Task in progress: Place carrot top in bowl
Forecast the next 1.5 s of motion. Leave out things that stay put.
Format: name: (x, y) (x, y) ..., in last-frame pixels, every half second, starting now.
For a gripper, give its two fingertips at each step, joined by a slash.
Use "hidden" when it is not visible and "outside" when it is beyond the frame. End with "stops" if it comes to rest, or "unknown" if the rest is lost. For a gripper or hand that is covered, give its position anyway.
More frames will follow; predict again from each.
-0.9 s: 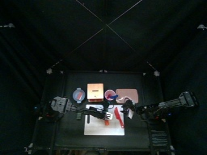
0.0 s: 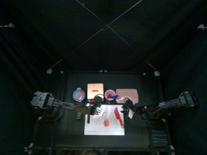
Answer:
green carrot top: (101, 113) (85, 102) (79, 96) (79, 96)
robot's left gripper: (100, 109)/(106, 112) (84, 101)/(90, 103) (74, 93)/(80, 95) (75, 92)/(81, 94)

